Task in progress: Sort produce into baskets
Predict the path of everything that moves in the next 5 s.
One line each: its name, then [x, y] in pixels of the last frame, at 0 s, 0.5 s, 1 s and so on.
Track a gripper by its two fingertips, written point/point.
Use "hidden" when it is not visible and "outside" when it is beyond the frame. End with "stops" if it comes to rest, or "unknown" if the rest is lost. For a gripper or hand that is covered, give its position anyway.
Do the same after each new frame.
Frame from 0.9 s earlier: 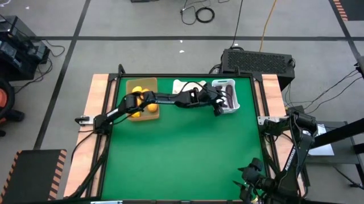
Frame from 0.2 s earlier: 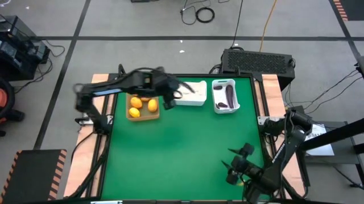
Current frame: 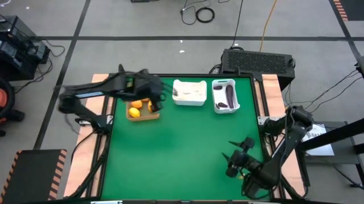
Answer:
robot's left gripper: [161, 83]/[164, 92] [146, 98]/[150, 106] [142, 103]/[143, 110] [143, 107]/[145, 114] [143, 107]/[145, 114] [144, 110]/[145, 117] stops
robot's right gripper: [223, 153]/[229, 143] [231, 135]/[236, 126] [231, 135]/[231, 134] [223, 135]/[223, 135] [219, 124]/[219, 124] [220, 121]/[220, 121] stops

